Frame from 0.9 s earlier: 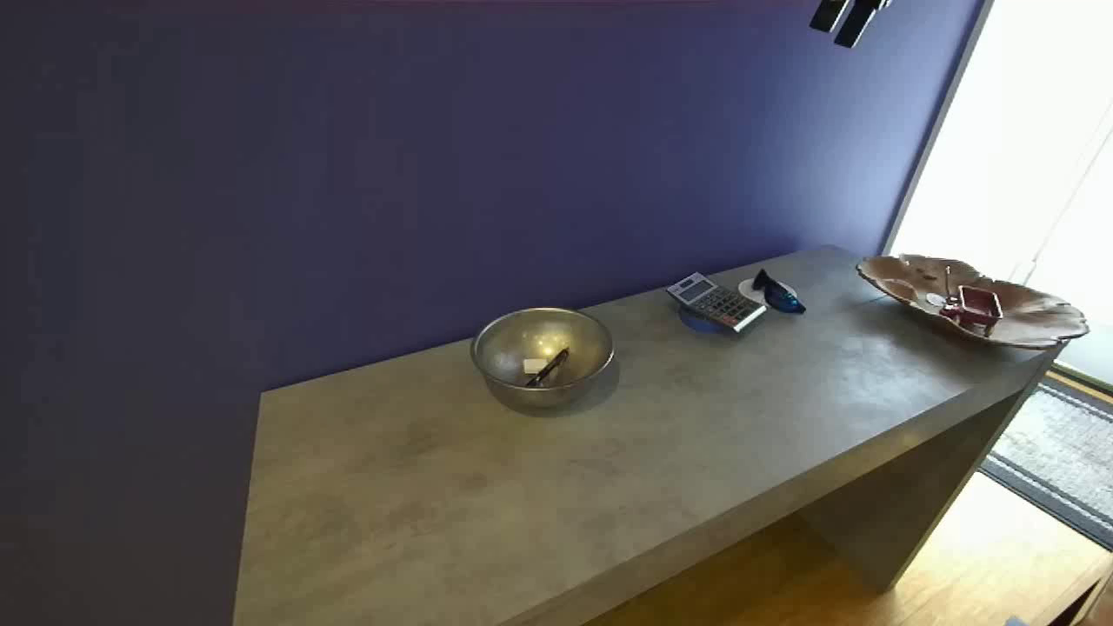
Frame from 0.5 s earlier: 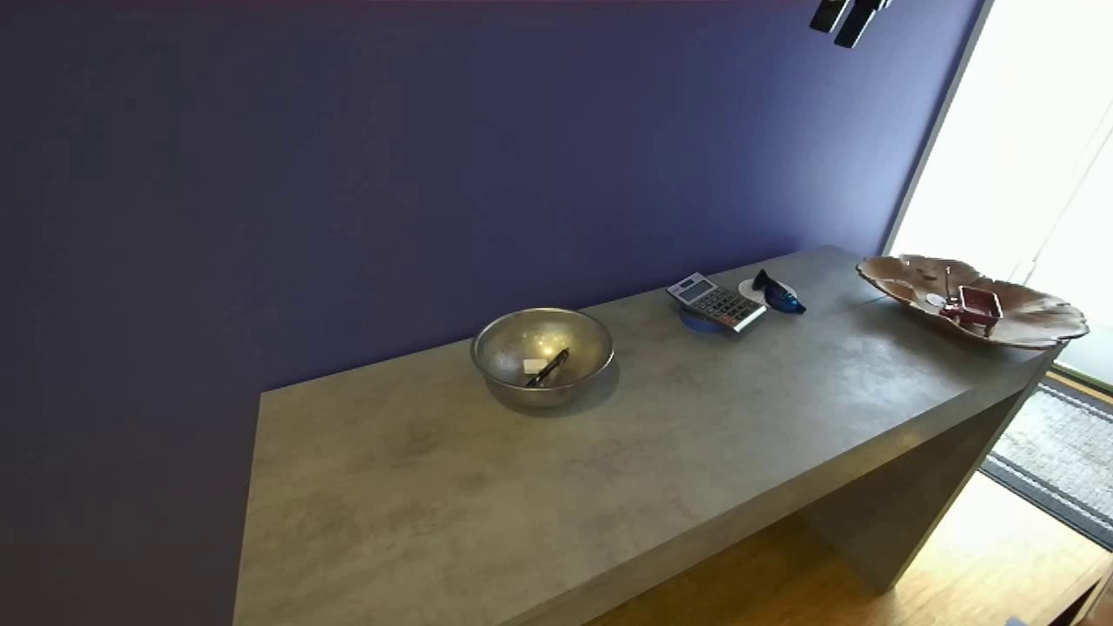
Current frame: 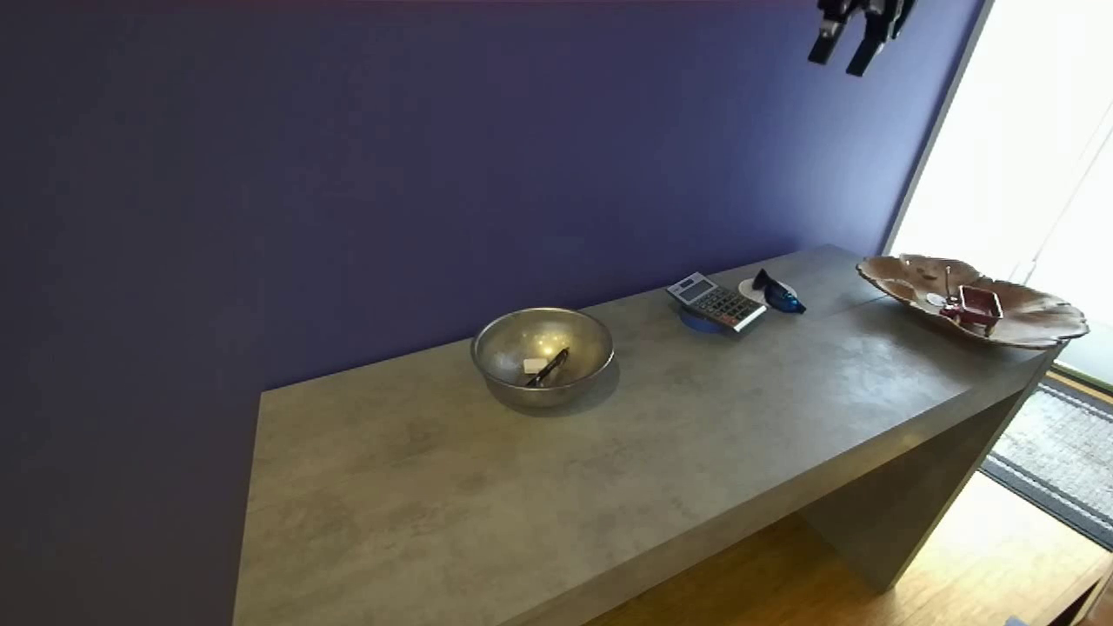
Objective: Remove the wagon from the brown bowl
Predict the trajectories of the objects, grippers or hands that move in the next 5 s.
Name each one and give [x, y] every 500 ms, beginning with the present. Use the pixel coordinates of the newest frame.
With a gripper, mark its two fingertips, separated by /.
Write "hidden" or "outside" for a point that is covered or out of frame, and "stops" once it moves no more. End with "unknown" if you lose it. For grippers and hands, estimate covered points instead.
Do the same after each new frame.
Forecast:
red toy wagon: [976, 308] [976, 308] [976, 308] [976, 308] [976, 308] [976, 308] [973, 307] [965, 304] [970, 301] [978, 299] [966, 283]
gripper: [853, 73]/[817, 63] [920, 201]/[869, 201] [984, 257]/[921, 259] [987, 250]/[921, 251] [1019, 281]/[949, 272] [994, 285]/[929, 272] [978, 305]/[921, 291] [950, 308]/[927, 303] [955, 303]/[948, 302] [962, 295]/[959, 295] [969, 285]/[966, 285]

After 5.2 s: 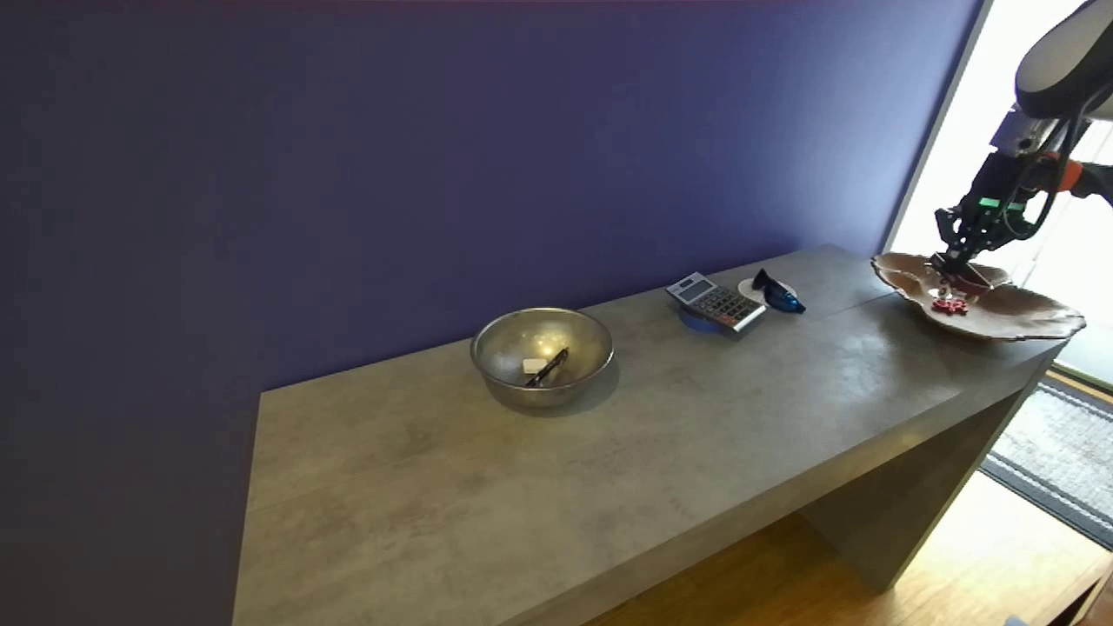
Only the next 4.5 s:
red toy wagon: [960, 275] [883, 278] [878, 282] [809, 293] [776, 304] [732, 335] [668, 381] [640, 417] [617, 476] [600, 499]
gripper: [952, 273]/[950, 273] [880, 278]/[878, 278] [876, 280]/[874, 281] [819, 284]/[817, 286] [774, 315]/[773, 317] [747, 338]/[747, 341] [666, 392]/[666, 394] [660, 396]/[661, 399] [643, 467]/[645, 470] [625, 492]/[627, 495]

